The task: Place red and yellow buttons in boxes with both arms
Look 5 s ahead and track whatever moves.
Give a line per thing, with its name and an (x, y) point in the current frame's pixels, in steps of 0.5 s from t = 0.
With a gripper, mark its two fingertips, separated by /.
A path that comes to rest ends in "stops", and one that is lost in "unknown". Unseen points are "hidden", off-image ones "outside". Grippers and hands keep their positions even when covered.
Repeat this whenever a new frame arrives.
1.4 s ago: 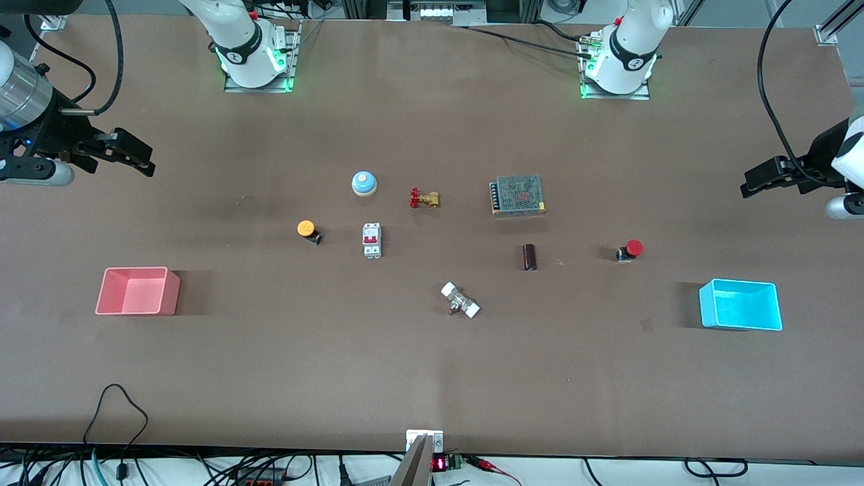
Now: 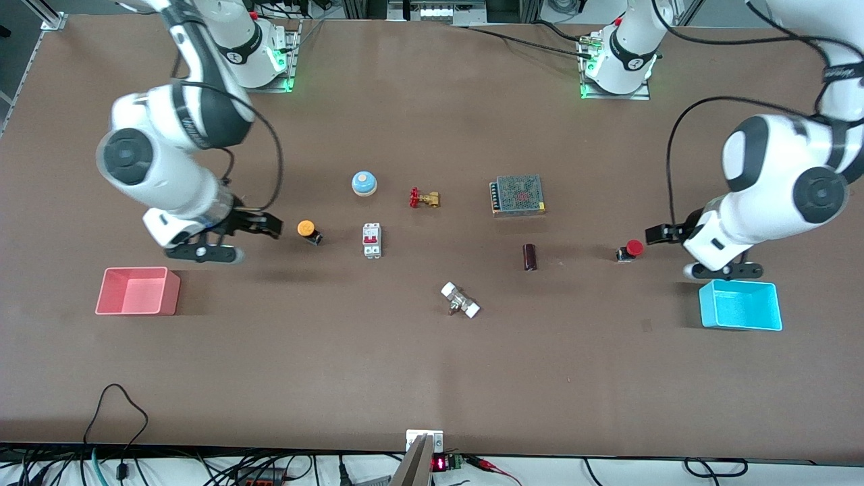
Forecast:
yellow push button: (309, 232) (309, 232) (309, 232) (309, 232) (309, 232) (309, 232) (309, 232) (309, 232) (234, 235) (189, 254) (145, 272)
red push button: (629, 251) (629, 251) (629, 251) (629, 251) (629, 251) (637, 256) (712, 271) (745, 291) (754, 302) (750, 303) (745, 305)
robot's left gripper: (648, 241)/(688, 240) (620, 250)/(655, 248) (607, 254)/(641, 253) (605, 251)/(638, 249) (607, 248)/(631, 248) (620, 255)/(635, 255) (697, 269)/(713, 266) (726, 289)/(742, 287) (739, 301)/(757, 302) (731, 301)/(747, 303) (732, 302)/(748, 304)
robot's right gripper: (235, 232)/(276, 235) (272, 237)/(308, 243) (279, 237)/(312, 247) (290, 234)/(325, 241) (291, 235)/(324, 240) (293, 235)/(324, 240) (298, 234)/(319, 237) (301, 235)/(316, 238) (223, 243)/(241, 242) (111, 256)/(131, 251) (112, 288)/(129, 283)

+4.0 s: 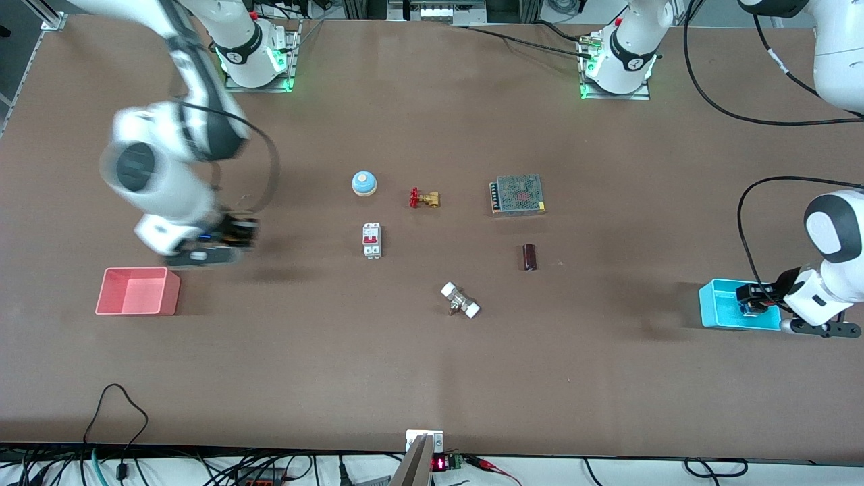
yellow push button: (235, 235) (190, 253) (146, 271) (121, 283) (126, 285) (132, 287) (136, 289) stops
robot's left gripper: (740, 301)/(757, 302) (731, 301)/(747, 303) (732, 302)/(749, 304) (724, 301)/(747, 303) (737, 308)/(775, 312) (728, 291)/(774, 298) (730, 247)/(780, 247) (740, 209)/(791, 209) (739, 206)/(790, 205) (749, 193)/(801, 192) (742, 185)/(794, 185)
robot's right gripper: (228, 243)/(245, 242) (112, 255)/(132, 250) (111, 288)/(129, 282) (118, 295)/(135, 290) (123, 298)/(140, 294) (130, 299)/(147, 294) (132, 299)/(153, 293) (122, 302)/(152, 293) (91, 267)/(128, 255) (72, 185)/(128, 182) (85, 166)/(141, 160)

